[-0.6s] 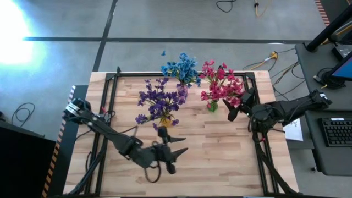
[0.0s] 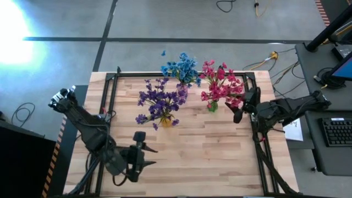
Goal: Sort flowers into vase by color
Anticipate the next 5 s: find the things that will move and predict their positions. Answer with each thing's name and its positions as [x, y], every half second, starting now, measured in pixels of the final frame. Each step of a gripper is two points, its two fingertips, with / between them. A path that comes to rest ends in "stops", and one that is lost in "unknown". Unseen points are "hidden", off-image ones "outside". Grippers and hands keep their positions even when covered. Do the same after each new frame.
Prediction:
robot's left gripper: [158, 152]/[157, 161] [151, 150]/[150, 159] [143, 145]/[141, 153] [141, 139]/[139, 147] [141, 136]/[140, 143] [143, 128]/[142, 135] [139, 124]/[139, 131] [133, 119]/[132, 126] [133, 117]/[133, 124] [133, 114]/[134, 121] [133, 114]/[134, 121]
robot's right gripper: [223, 104]/[228, 96] [227, 108]/[231, 99] [229, 109]/[232, 101] [230, 111]/[231, 102] [226, 115]/[227, 106] [233, 115]/[232, 106] [231, 119]/[230, 110] [227, 123]/[226, 114] [226, 120]/[226, 111] stops

